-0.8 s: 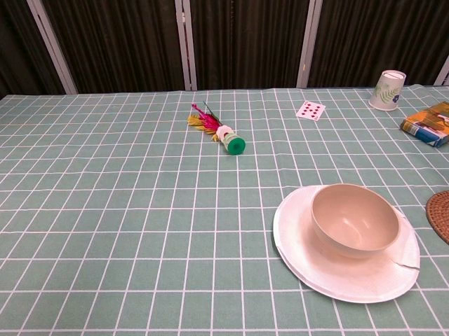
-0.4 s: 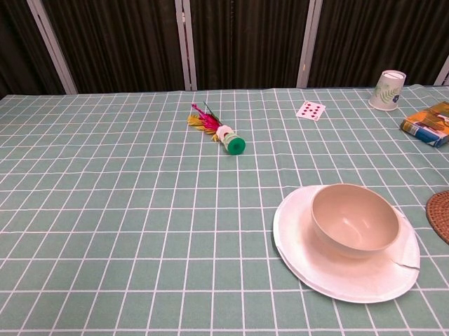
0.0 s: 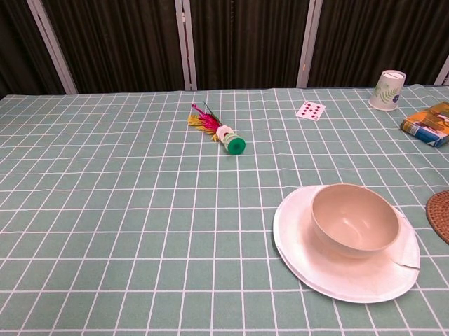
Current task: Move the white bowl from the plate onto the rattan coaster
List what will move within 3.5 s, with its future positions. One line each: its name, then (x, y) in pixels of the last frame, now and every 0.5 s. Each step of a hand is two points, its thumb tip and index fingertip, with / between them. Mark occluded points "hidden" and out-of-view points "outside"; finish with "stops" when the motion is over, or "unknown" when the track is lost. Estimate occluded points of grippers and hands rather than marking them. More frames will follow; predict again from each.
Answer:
white bowl: (355, 220) (355, 220) (355, 220) (355, 220) (355, 216) (359, 197) (417, 158) (448, 188)
black five-fingered robot hand: outside outside (412, 278)/(377, 230) (390, 266)/(368, 231) (383, 254)/(374, 234) (386, 230)/(387, 223) (443, 187)/(444, 181) outside

